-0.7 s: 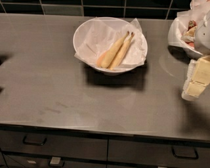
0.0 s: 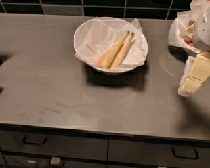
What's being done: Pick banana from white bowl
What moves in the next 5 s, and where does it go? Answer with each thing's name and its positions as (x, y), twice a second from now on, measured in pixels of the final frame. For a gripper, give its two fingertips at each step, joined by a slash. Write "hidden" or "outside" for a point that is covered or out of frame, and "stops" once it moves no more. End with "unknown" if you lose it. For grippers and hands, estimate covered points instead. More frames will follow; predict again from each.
robot gripper: (183, 94)/(180, 35) (168, 81)/(161, 27) (153, 69)/(142, 20) (143, 60)/(129, 14) (144, 58)/(127, 13) (144, 55)/(123, 11) (141, 49)/(118, 6) (136, 52)/(114, 10) (132, 54)/(110, 13) (125, 56)/(105, 19) (120, 55)/(105, 24)

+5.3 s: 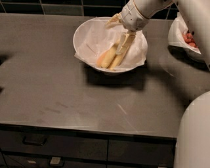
yellow banana: (114, 51) (114, 51) (114, 51) (114, 51) (113, 52) (113, 52) (112, 51) (119, 46) (128, 39) (133, 35) (134, 33)
slender yellow banana: (122, 52) (122, 52) (122, 52) (122, 53) (123, 53) (124, 54) (124, 55) (126, 56) (130, 57) (127, 59) (126, 60)
orange-tinted banana: (108, 55) (108, 55) (108, 55) (108, 55) (107, 54) (106, 53) (107, 52) (111, 53) (117, 53) stops
white bowl with paper liner: (110, 45) (110, 45) (110, 45) (110, 45) (110, 45) (109, 45) (111, 43) (116, 43) (123, 43) stops
robot gripper: (118, 53)/(105, 27) (120, 60)/(103, 26) (118, 63)/(100, 29) (114, 65)/(98, 33) (111, 65)/(98, 40) (107, 66)/(97, 47) (103, 61)/(98, 49) (109, 54)/(104, 42) (118, 44)/(116, 29) (122, 35)/(123, 19) (124, 30)/(127, 13)

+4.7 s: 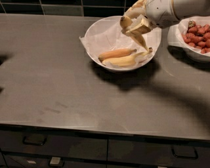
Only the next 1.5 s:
robot gripper: (124, 32)/(125, 15) (125, 29)/(128, 11) (125, 25)/(132, 8) (126, 23)/(134, 5)

